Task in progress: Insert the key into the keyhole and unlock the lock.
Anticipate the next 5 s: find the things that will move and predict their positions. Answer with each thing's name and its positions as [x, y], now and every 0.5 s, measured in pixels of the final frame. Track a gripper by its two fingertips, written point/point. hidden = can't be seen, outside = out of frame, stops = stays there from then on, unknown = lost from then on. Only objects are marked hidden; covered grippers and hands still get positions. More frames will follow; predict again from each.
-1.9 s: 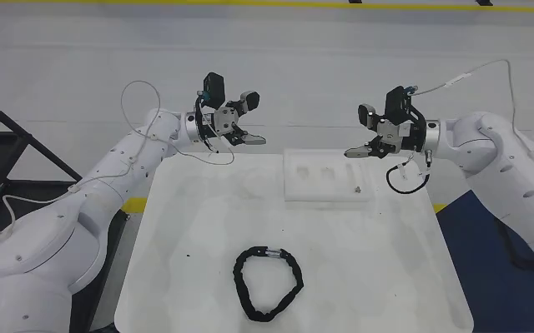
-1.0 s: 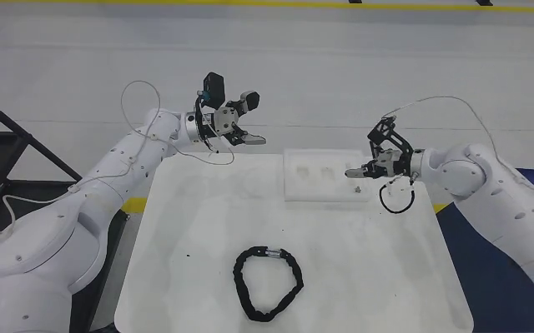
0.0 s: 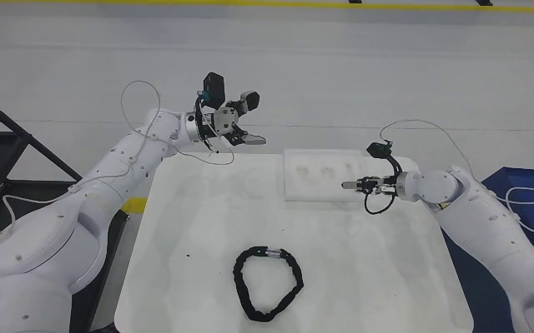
small key with black head: [358, 190] hidden hidden hidden hidden [358, 190] [358, 190] [357, 188] [350, 177] [344, 167] [334, 175]
robot's right gripper: [341, 185]/[367, 185] [339, 186]/[364, 187] [336, 193]/[363, 191] [338, 194]/[364, 188] [341, 194]/[363, 185] [347, 192]/[360, 187] [353, 189]/[360, 187] [356, 191]/[357, 191] [357, 182]/[357, 182] [345, 164]/[346, 164] [334, 172]/[334, 172]

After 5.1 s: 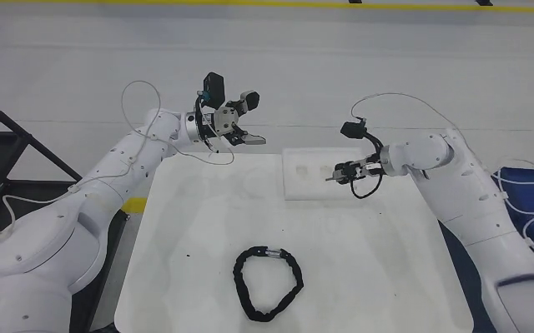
small key with black head: [332, 178] [338, 183] stops
robot's left gripper: [257, 94]/[265, 142] [257, 94]/[265, 142] [257, 94]/[265, 142] [263, 122]/[270, 169] [270, 175]/[266, 223] [282, 219]/[268, 268] [277, 216]/[268, 262] [278, 216]/[267, 263] [271, 219]/[267, 266] [271, 229]/[267, 278] [273, 231]/[269, 275]
robot's right gripper: [332, 176]/[332, 176] [339, 180]/[339, 180] stops

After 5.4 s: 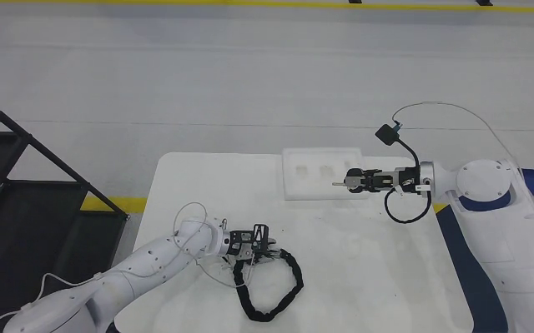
small key with black head: [341, 184] [341, 184] [338, 189] [330, 197] [324, 204] [321, 209] [317, 215] [315, 212] stops
black chain lock: [268, 283] [270, 278] [283, 256] [300, 241] [305, 234] [304, 233] stops
robot's left gripper: [275, 240]/[273, 261] [280, 241]/[280, 242] [290, 223]/[290, 225] [304, 213]/[304, 215] [311, 212]/[311, 214] [309, 212]/[309, 214] [309, 214]/[309, 216] [301, 215]/[301, 217] stops
robot's right gripper: [343, 181]/[343, 181] [343, 181]/[343, 181] [341, 186]/[341, 186] [331, 195]/[331, 195] [329, 196]/[329, 196] [323, 206]/[323, 206] [317, 210]/[318, 210] [317, 207]/[317, 206] [313, 210]/[314, 210] [315, 208]/[315, 208] [314, 206]/[315, 206]

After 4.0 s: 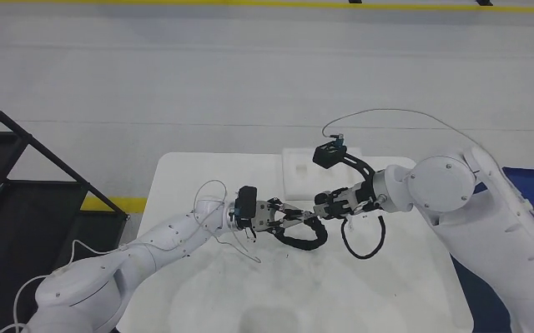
small key with black head: [312, 215] [313, 213] [313, 211] [314, 210] [314, 209] [315, 201] [315, 200] [315, 200] [313, 203] [308, 207] [308, 208]
robot's right gripper: [313, 210]/[314, 210] [315, 208]/[315, 208] [314, 206]/[315, 206] [314, 203]/[315, 202] [313, 202]/[313, 201] [314, 194]/[314, 194] [314, 193]/[315, 193] [314, 193]/[315, 193] [312, 195]/[313, 195] [306, 201]/[306, 201] [307, 205]/[308, 205]

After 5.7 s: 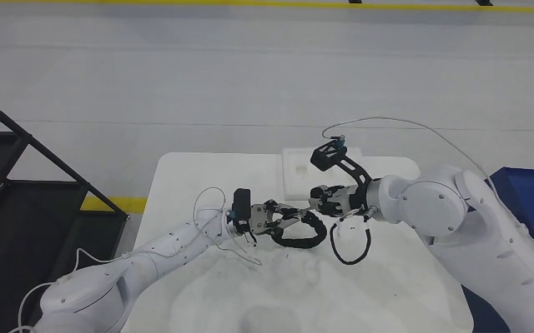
small key with black head: [310, 208] [308, 209] [307, 210] [305, 211] [305, 212] [305, 212] [305, 212] [304, 214] [302, 217] stops
robot's right gripper: [308, 202]/[309, 202] [306, 203]/[306, 203] [304, 204]/[305, 203] [303, 205]/[304, 205] [293, 215]/[308, 201] [303, 235]/[320, 179] [308, 250]/[318, 190] [315, 243]/[320, 183] [329, 248]/[325, 187] [322, 226]/[321, 197] [314, 216]/[314, 207]

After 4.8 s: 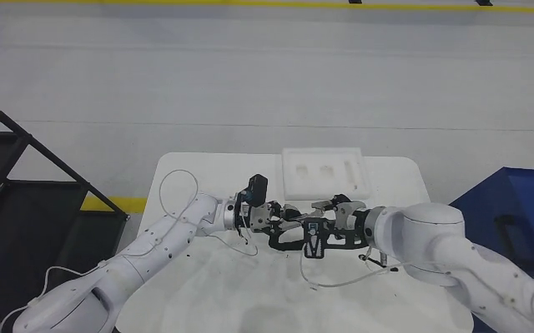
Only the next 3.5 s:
robot's left gripper: [302, 217]/[302, 219] [303, 220]/[303, 221] [302, 219]/[302, 221] [300, 220]/[300, 221] [290, 217]/[291, 220] [289, 170]/[294, 211] [283, 134]/[290, 181] [283, 134]/[289, 181]
robot's right gripper: [317, 220]/[317, 203] [310, 213]/[310, 211] [306, 214]/[306, 213] [307, 222]/[311, 211] [307, 249]/[319, 195] [305, 219]/[321, 169] [304, 201]/[322, 151] [304, 201]/[322, 151]

